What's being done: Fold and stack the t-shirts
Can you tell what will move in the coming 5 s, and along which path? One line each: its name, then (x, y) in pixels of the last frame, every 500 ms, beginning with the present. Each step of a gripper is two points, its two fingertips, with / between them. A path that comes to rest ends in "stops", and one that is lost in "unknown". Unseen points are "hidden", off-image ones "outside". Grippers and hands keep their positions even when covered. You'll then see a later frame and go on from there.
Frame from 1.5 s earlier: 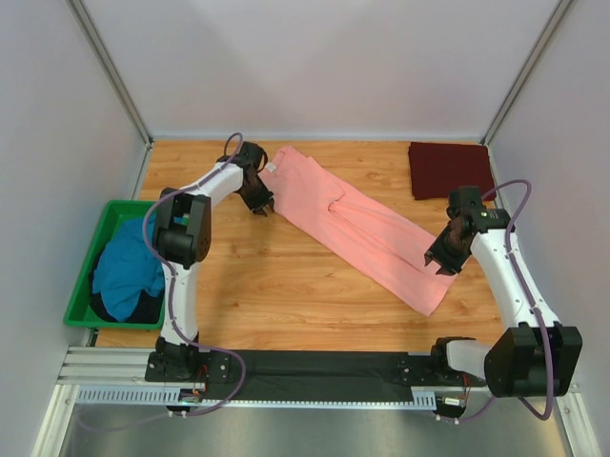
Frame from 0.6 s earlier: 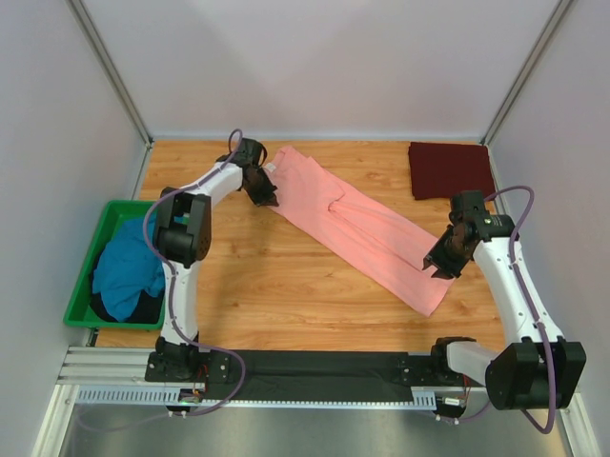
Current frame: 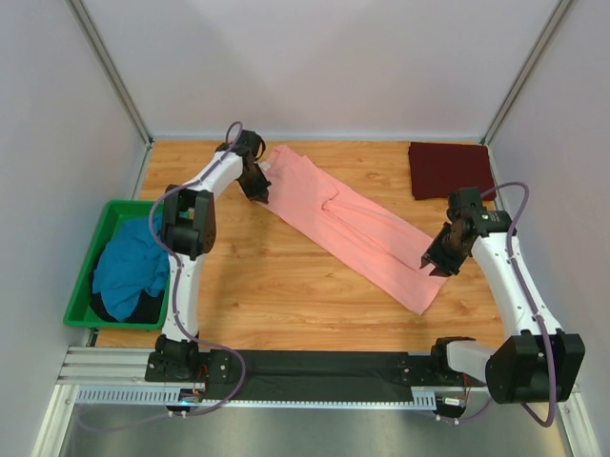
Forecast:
pink t-shirt: (350, 226) (348, 225) (345, 225) (344, 229) (344, 229) (344, 229) (344, 229) (336, 224) stops
robot's left gripper: (266, 201)/(266, 201) (261, 191)/(264, 189) (256, 187)/(262, 184) (252, 197)/(259, 193) (259, 207)/(268, 201) (259, 208)/(267, 202) (262, 199)/(265, 197) (258, 182)/(258, 182) (250, 192)/(257, 186) (309, 263)/(319, 259) (355, 310)/(367, 306)
robot's right gripper: (423, 268)/(430, 273) (406, 288)/(414, 292) (407, 302)/(414, 306) (401, 315)/(407, 319) (390, 299)/(397, 303) (392, 294)/(399, 298) (391, 287)/(398, 291) (390, 287)/(398, 291) (385, 277)/(394, 280) (393, 250)/(402, 255) (405, 235)/(414, 241)

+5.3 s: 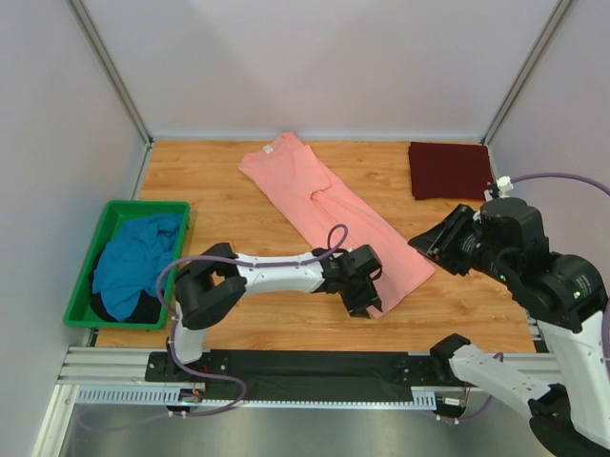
robot's left gripper: (370, 316)/(381, 310) (377, 319)/(386, 313) (371, 317)/(379, 312) (375, 322)/(379, 319) (372, 323)/(372, 323) (366, 331)/(366, 331) (348, 331)/(356, 327) (368, 321)/(376, 316) stops
robot's right gripper: (411, 240)/(418, 246) (415, 246)/(423, 252) (417, 246)/(425, 251) (423, 241)/(431, 247) (430, 244)/(437, 249) (429, 241)/(438, 246) (422, 245)/(431, 251) (426, 244)/(435, 249) (432, 241)/(441, 246) (433, 240)/(443, 244) (433, 236)/(443, 241)

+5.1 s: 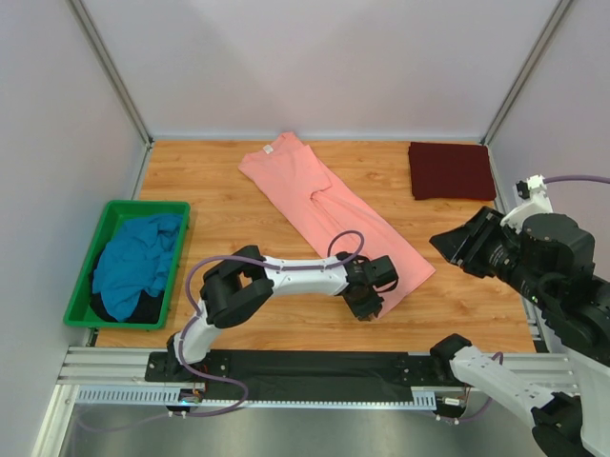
pink t-shirt: (335, 223) (335, 223) (335, 223) (333, 226) (321, 241) (314, 248) stops
robot's left gripper: (370, 318)/(375, 316) (372, 319)/(374, 317) (374, 317)/(374, 317) (367, 320)/(367, 320) (313, 347)/(313, 347) (277, 353)/(286, 349) (283, 352)/(296, 345) (296, 355)/(308, 348) stops
robot's right gripper: (432, 236)/(443, 240) (433, 231)/(443, 235) (441, 225)/(451, 229) (434, 232)/(444, 236) (404, 271)/(415, 274) (386, 325)/(397, 329) (375, 333)/(387, 336) (375, 331)/(387, 335) (371, 328)/(381, 332) (377, 329)/(379, 329) (379, 329)/(379, 329)

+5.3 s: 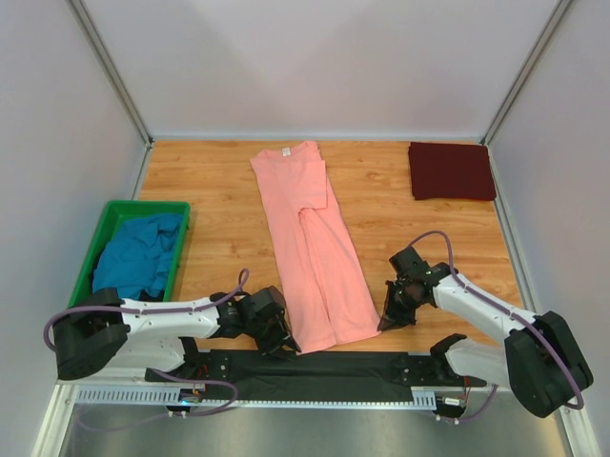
pink t-shirt: (314, 248) (314, 248) (313, 245) (309, 231) (304, 215) (303, 211) (302, 206) stops
robot's left gripper: (290, 356)/(299, 350) (294, 354)/(298, 352) (296, 342)/(296, 342) (290, 297)/(290, 297) (275, 245)/(275, 245) (272, 229)/(272, 229) (275, 216)/(275, 216) (267, 212)/(267, 212) (268, 208)/(268, 207) (262, 224)/(268, 219) (274, 258)/(282, 254)
robot's right gripper: (379, 329)/(379, 329) (379, 329)/(379, 329) (376, 316)/(376, 316) (361, 275)/(361, 275) (345, 221)/(345, 221) (342, 211)/(342, 211) (336, 200)/(336, 200) (338, 198)/(338, 198) (336, 192)/(337, 194) (354, 207)/(364, 213) (352, 233)/(361, 238)

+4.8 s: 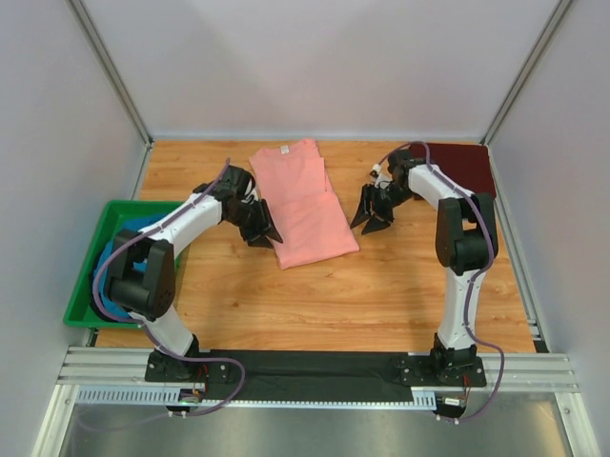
pink t-shirt: (302, 204) (302, 204) (302, 204) (307, 211) (320, 230) (323, 240) stops
robot's left gripper: (273, 246)/(281, 241) (280, 258)/(287, 253) (281, 263)/(287, 260) (282, 265)/(282, 265) (278, 286)/(278, 286) (270, 281)/(276, 279) (278, 238)/(285, 236) (276, 237)/(283, 235) (282, 238)/(284, 237) (284, 235)/(284, 235) (281, 227)/(287, 224)
robot's right gripper: (353, 227)/(362, 232) (353, 241)/(361, 246) (353, 246)/(358, 248) (360, 257)/(360, 257) (365, 295)/(365, 295) (370, 297)/(376, 299) (355, 240)/(364, 242) (357, 236)/(365, 237) (359, 239)/(364, 240) (362, 239)/(362, 239) (361, 237)/(367, 238)

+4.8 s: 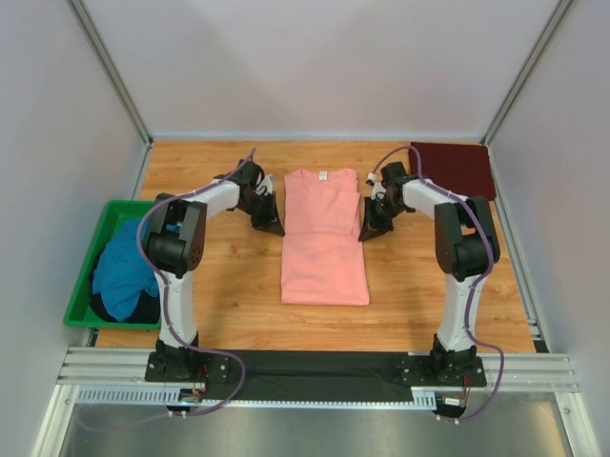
robot's left gripper: (284, 234)/(284, 234) (271, 230)/(279, 227) (269, 290)/(280, 284) (276, 301)/(285, 297) (272, 307)/(280, 304) (272, 300)/(284, 294) (277, 303)/(285, 299) (284, 302)/(284, 302) (279, 301)/(279, 301) (280, 300)/(280, 300) (276, 279)/(276, 279)
robot's right gripper: (362, 239)/(362, 239) (358, 241)/(370, 245) (362, 286)/(375, 294) (361, 299)/(372, 306) (367, 303)/(370, 305) (365, 303)/(370, 307) (363, 302)/(369, 306) (365, 307)/(365, 307) (369, 305)/(369, 305) (375, 303)/(375, 303) (379, 276)/(379, 276)

